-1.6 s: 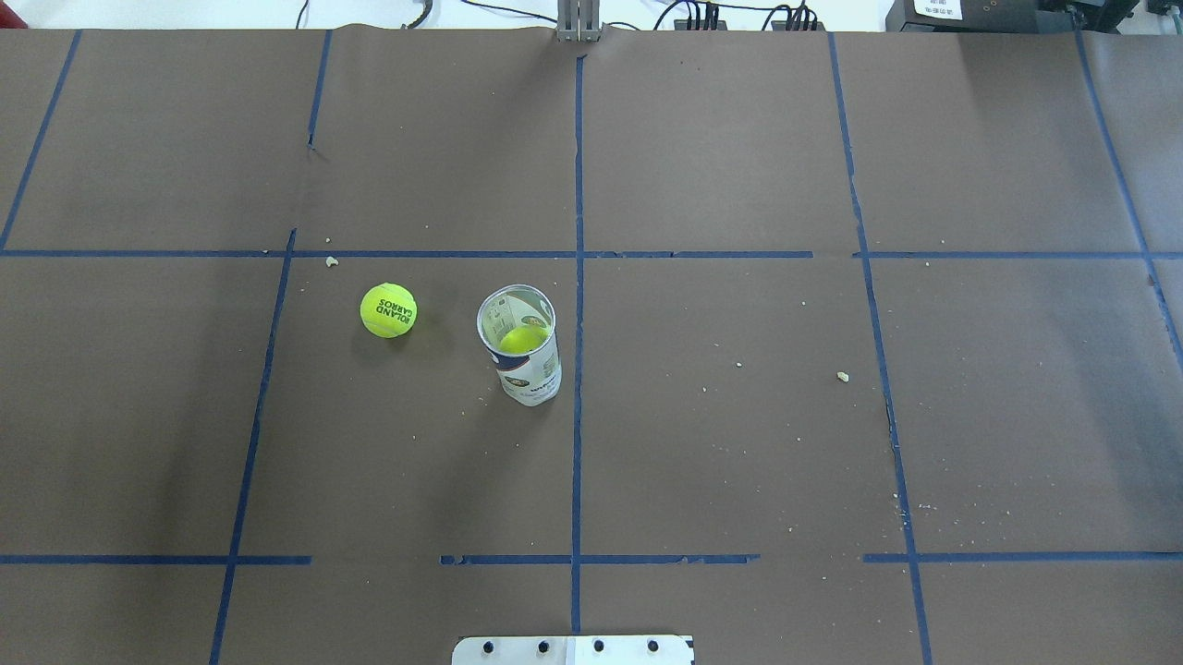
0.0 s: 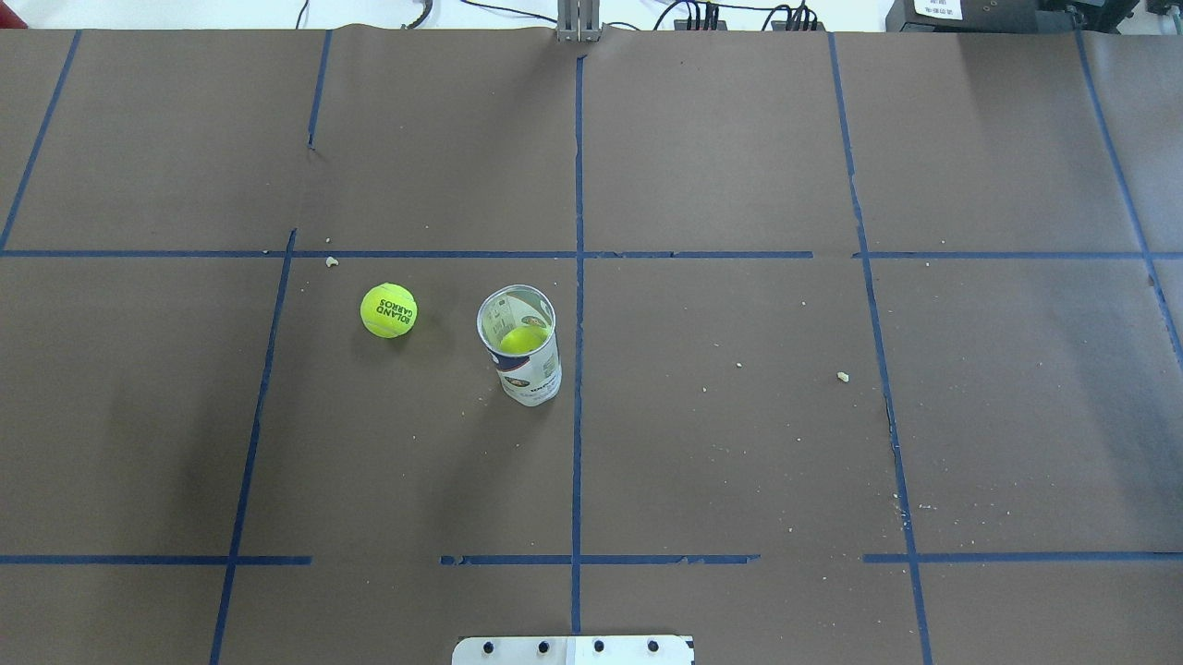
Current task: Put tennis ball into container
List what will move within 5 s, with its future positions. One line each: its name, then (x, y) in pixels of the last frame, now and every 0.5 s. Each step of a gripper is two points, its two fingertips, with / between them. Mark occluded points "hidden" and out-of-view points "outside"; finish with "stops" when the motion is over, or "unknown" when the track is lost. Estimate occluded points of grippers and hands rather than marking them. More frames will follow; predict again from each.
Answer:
yellow tennis ball: (388, 310) (388, 310) (388, 310) (388, 310) (388, 310) (388, 310) (388, 310) (389, 304) (398, 272) (449, 229) (486, 270)
robot's left gripper: outside (91, 241)/(154, 229) (285, 282)/(348, 250) (356, 325)/(420, 292) (358, 327)/(422, 301) (357, 319)/(422, 297) (355, 322)/(419, 301) (358, 324)/(416, 305) (372, 284)/(419, 265) (427, 252)/(477, 215) (508, 317)/(558, 277)

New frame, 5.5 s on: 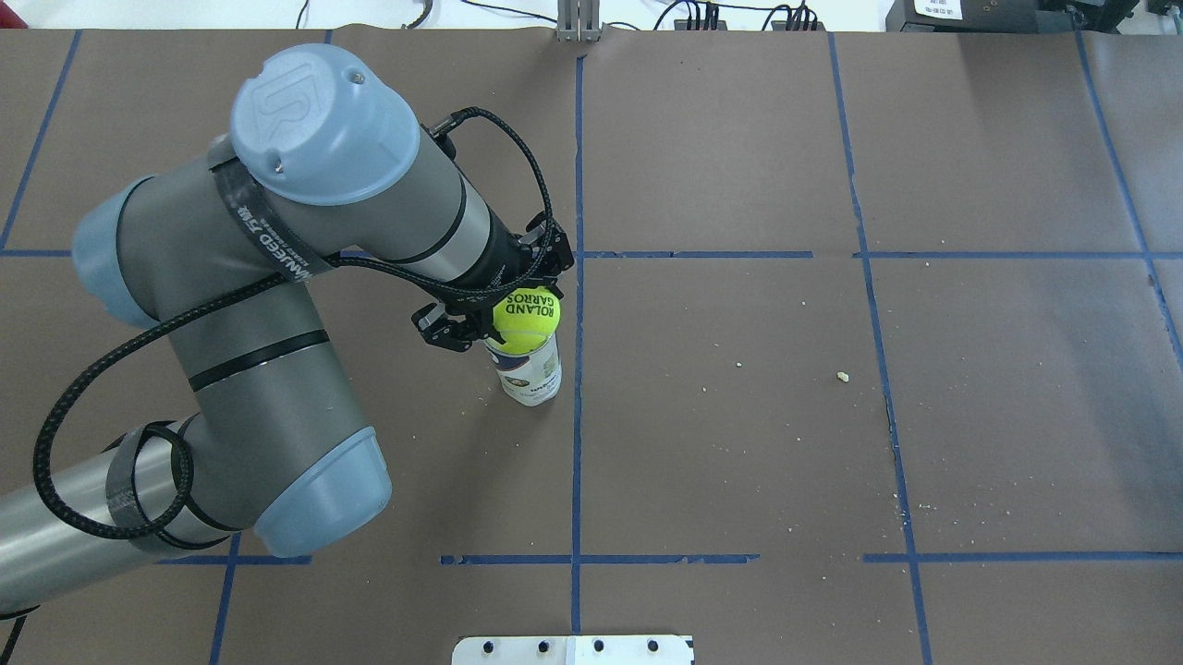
robot's left gripper: (504, 333)/(554, 295) (496, 336)/(545, 298) (481, 339)/(552, 285) (385, 268)/(463, 225) (137, 218)/(224, 208) outside outside outside outside outside outside

